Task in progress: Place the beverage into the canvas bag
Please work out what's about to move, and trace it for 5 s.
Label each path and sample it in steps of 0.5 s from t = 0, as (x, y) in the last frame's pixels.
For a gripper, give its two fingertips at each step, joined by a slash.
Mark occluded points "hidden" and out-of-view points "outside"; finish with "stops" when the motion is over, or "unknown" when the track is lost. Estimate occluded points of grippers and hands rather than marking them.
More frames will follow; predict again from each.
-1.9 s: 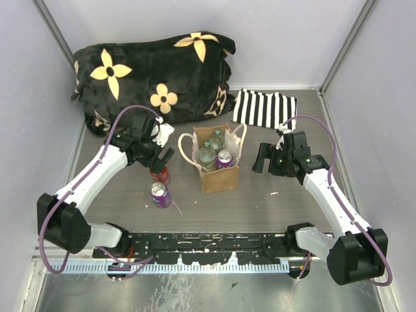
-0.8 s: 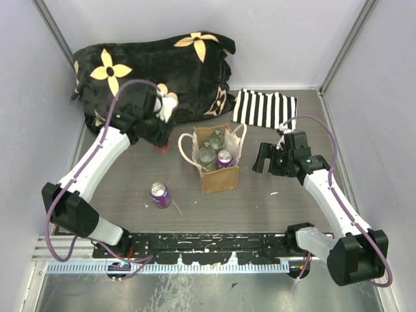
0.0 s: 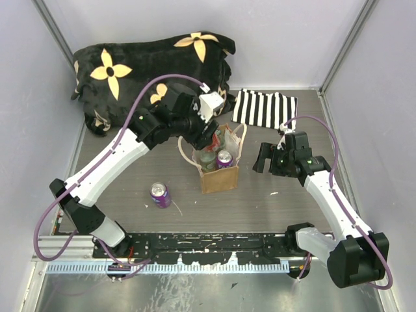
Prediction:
red soda can: (211, 142) (210, 155) (211, 163) (211, 169) (211, 172) stops
purple soda can: (161, 195) (161, 195) (161, 195) (161, 195) (161, 195) (161, 195) (161, 195) (161, 195) (161, 195) (161, 195) (155, 173)
robot's left gripper: (199, 127)/(211, 140) (200, 143)/(210, 156) (202, 150)/(212, 163) (202, 157)/(211, 169) (203, 162)/(213, 173) (202, 156)/(216, 172) (201, 136)/(215, 155) (152, 171)/(166, 190) (153, 178)/(165, 196) (155, 187)/(161, 197) (145, 170)/(154, 182)

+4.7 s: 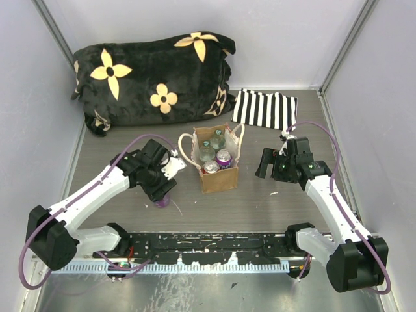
purple soda can: (161, 195) (149, 152) (175, 94) (218, 134) (222, 157) (225, 163) (225, 167) (225, 169) (227, 170) (227, 172) hidden
robot's left gripper: (152, 185)/(160, 197) (137, 143)/(149, 154) (151, 70)/(166, 80) (208, 125)/(216, 138) (214, 144)/(221, 157) (219, 151)/(224, 165) (218, 157)/(222, 172) (221, 160)/(224, 174) (223, 162)/(226, 176) (224, 165)/(227, 178) (223, 167)/(226, 181)

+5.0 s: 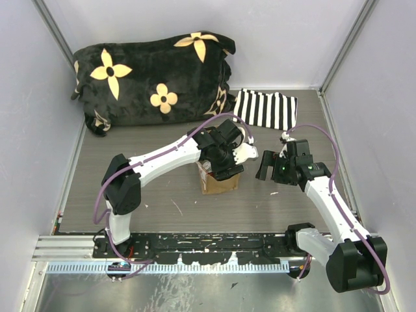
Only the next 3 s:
robot's left gripper: (223, 167)/(226, 181) (223, 162)/(228, 183) (232, 168)/(234, 175) (231, 174)/(231, 174) (229, 169)/(229, 169) (231, 169)/(232, 170) (212, 136)/(225, 156)

